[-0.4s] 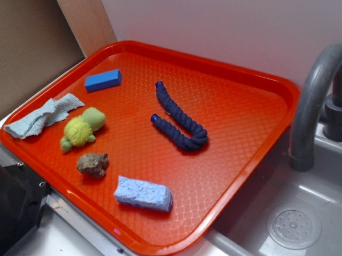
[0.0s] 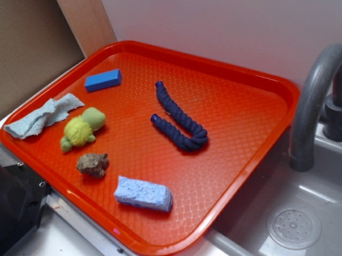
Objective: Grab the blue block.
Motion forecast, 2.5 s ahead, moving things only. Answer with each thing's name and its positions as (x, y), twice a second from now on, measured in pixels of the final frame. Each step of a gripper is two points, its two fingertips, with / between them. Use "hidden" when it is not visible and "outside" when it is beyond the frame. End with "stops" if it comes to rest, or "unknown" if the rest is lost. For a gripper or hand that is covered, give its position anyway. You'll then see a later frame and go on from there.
black robot gripper: outside (30, 34)/(0, 0) (69, 61)/(29, 28) (86, 71)/(49, 42) (103, 82)/(70, 56) (116, 91)/(86, 68)

